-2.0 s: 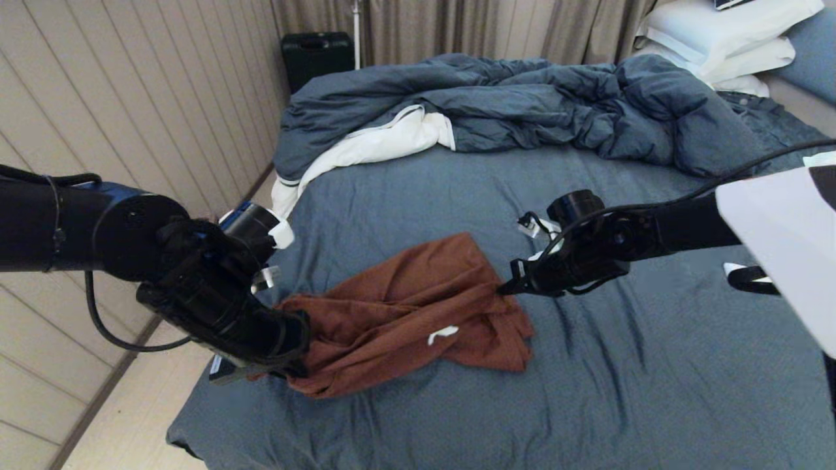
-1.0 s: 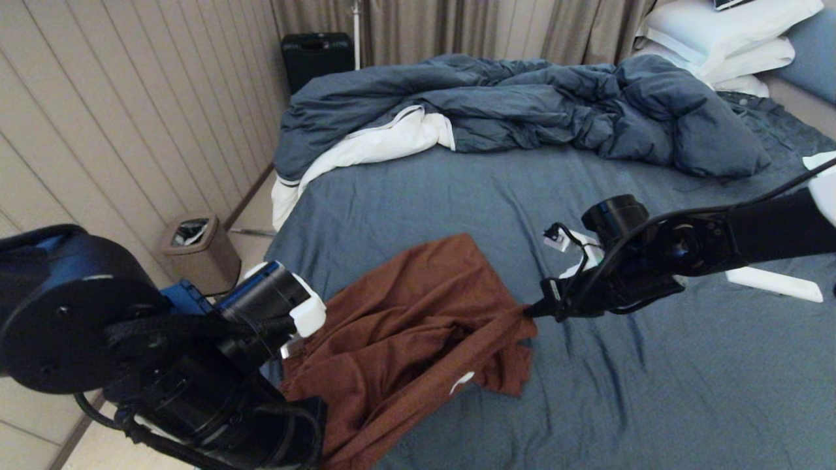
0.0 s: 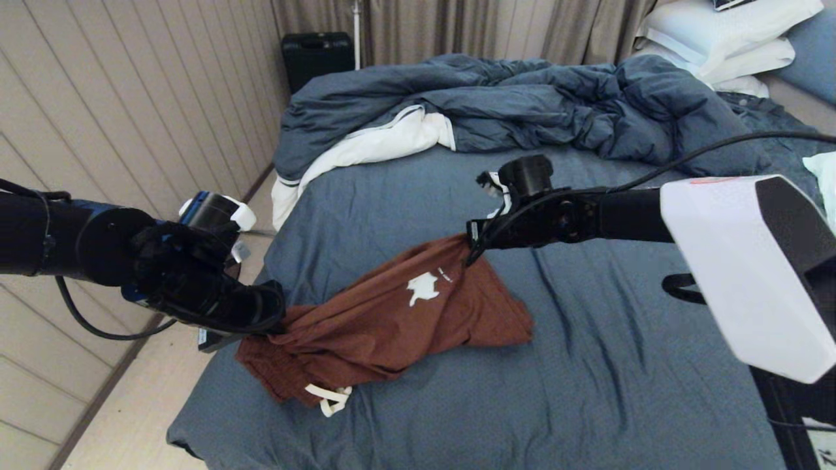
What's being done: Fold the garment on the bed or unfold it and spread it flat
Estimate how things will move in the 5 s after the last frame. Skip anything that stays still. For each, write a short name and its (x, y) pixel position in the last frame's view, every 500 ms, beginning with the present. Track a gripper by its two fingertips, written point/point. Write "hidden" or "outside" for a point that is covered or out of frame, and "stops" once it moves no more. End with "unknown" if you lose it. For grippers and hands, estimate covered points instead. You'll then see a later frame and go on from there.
robot's left gripper: (272, 339)/(273, 339) (283, 314)/(284, 313) (270, 306)/(300, 292) (243, 275)/(290, 253) (198, 276)/(238, 260) (204, 299)/(205, 299) (221, 311)/(222, 311) (223, 322)/(224, 321) (224, 328)/(226, 328) stops
robot's right gripper: (476, 239)/(477, 239) (476, 235)/(477, 235) (467, 232)/(490, 231) (467, 220)/(505, 219) (493, 219)/(521, 218) (537, 235)/(538, 235) (517, 250)/(518, 250) (505, 258)/(511, 258) (482, 270)/(514, 268) (472, 286)/(512, 280) (461, 292)/(504, 282)

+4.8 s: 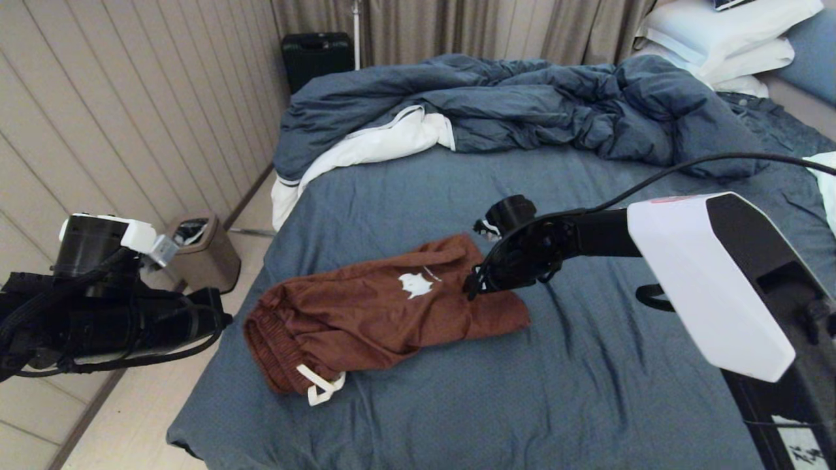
brown drawstring shorts: (387, 312) (387, 312) (388, 311) (400, 306) (456, 291) (524, 279) (553, 273) (516, 272) (492, 279) stops
robot's right gripper: (466, 292)/(508, 284) (459, 294)/(503, 284) (468, 292)/(490, 287) (494, 284)/(497, 283) (541, 264)/(544, 264) (643, 264)/(646, 265) (637, 233)/(640, 233) (513, 223)/(516, 223) (451, 260)/(454, 259) (450, 258)/(457, 256) (435, 246)/(469, 235)

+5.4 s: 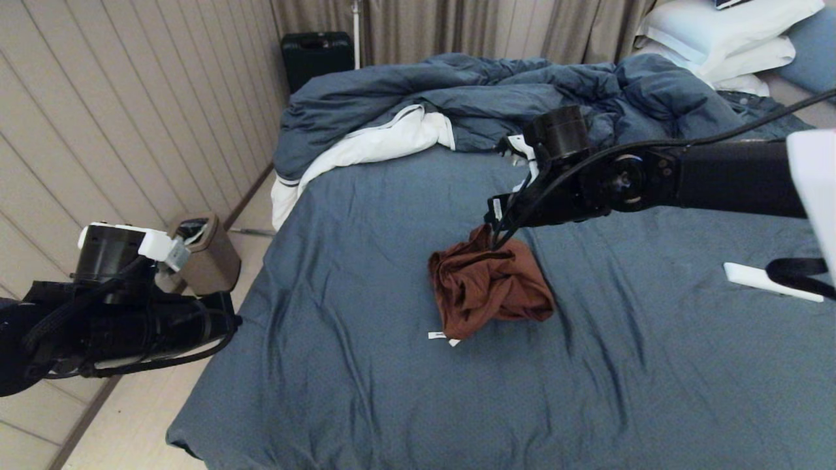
brown drawstring shorts: (489, 282) (489, 282) (488, 282) (486, 282) (483, 283) (482, 283) (482, 283) (481, 283) (478, 282) (464, 275) (455, 280)
robot's left gripper: (236, 330)/(237, 329) (221, 314)/(222, 314) (238, 334)/(239, 334) (243, 332)/(244, 331) (250, 339)/(251, 338) (253, 342)/(255, 341) (254, 342)/(255, 342) (254, 342)/(255, 342) (255, 343)/(257, 343) (259, 346)/(260, 346) (264, 351)/(265, 351)
robot's right gripper: (486, 219)/(510, 214) (553, 227)/(555, 227) (532, 261)/(533, 261) (492, 271)/(494, 271) (448, 241)/(450, 241) (475, 228)/(476, 228) (529, 266)/(531, 266) (532, 290)/(534, 290) (511, 286)/(513, 286) (471, 246)/(473, 246) (450, 250)/(452, 250)

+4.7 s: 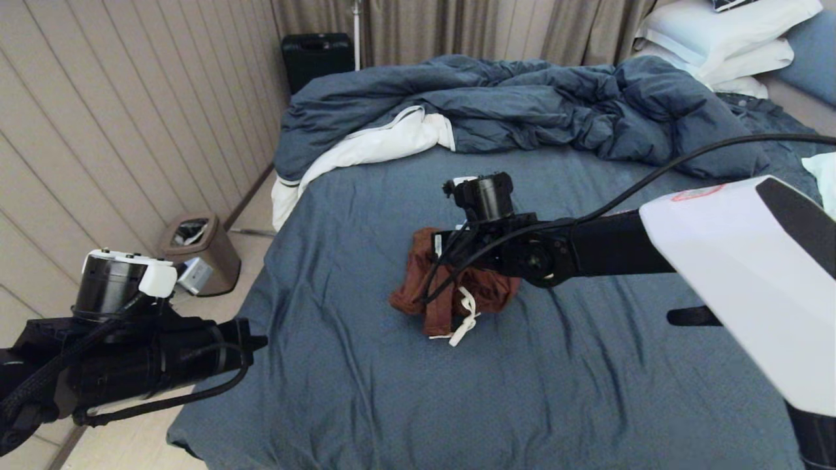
brown drawstring shorts: (455, 278) (457, 281) (470, 282) (470, 282) (470, 282) (470, 283) (482, 303) (486, 309) stops
robot's left gripper: (262, 349)/(263, 348) (265, 352)/(266, 352) (268, 354)/(269, 354) (269, 354)/(270, 354) (269, 355)/(270, 354) (269, 355)/(271, 355) (273, 358)/(274, 358) (277, 361)/(278, 361) (279, 345)/(280, 345) (257, 283)/(258, 282) (124, 268)/(126, 268)
robot's right gripper: (449, 242)/(450, 242) (470, 259)/(472, 259) (529, 287)/(530, 287) (541, 274)/(543, 274) (515, 230)/(517, 230) (475, 262)/(477, 261) (495, 336)/(497, 336) (508, 341)/(510, 341) (506, 306)/(507, 306) (526, 259)/(528, 259) (623, 252)/(625, 252)

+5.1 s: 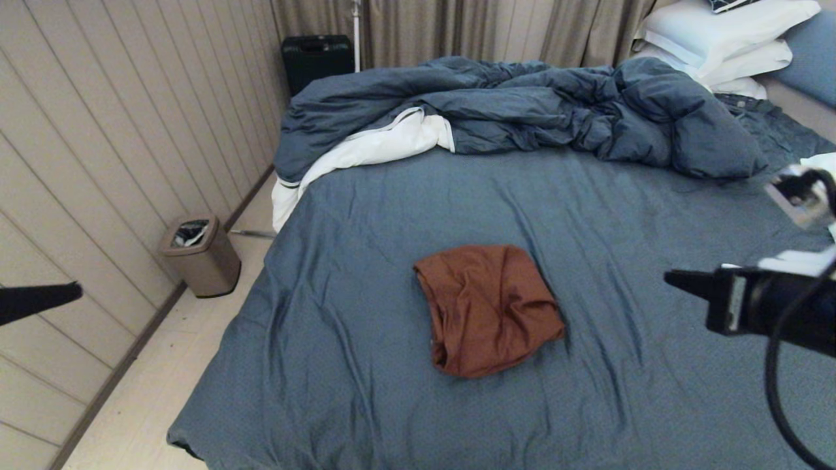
robot's left gripper: (75, 300)/(77, 300) outside outside outside outside outside outside stops
robot's right gripper: (665, 278)/(668, 278) (798, 425)/(801, 425) outside outside outside outside stops

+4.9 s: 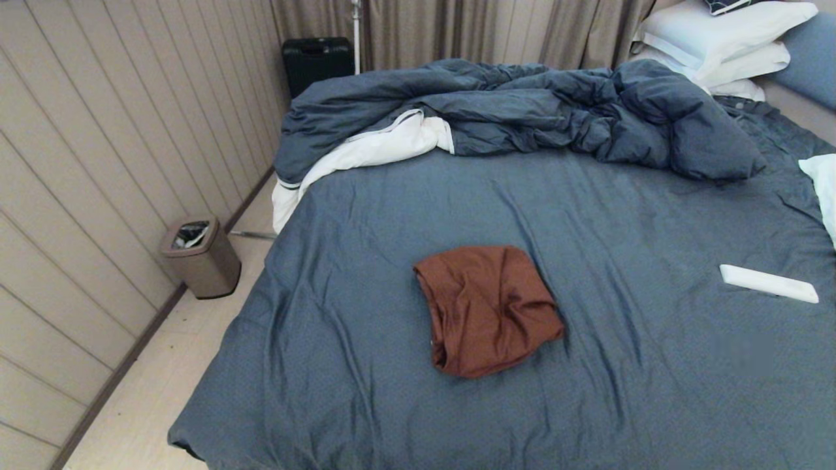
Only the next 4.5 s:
robot's right gripper: outside outside outside outside (758, 244)/(760, 244) (553, 291)/(555, 290) (476, 357)/(501, 338) (455, 362)/(494, 330) (433, 361)/(476, 328) (437, 373)/(478, 340)

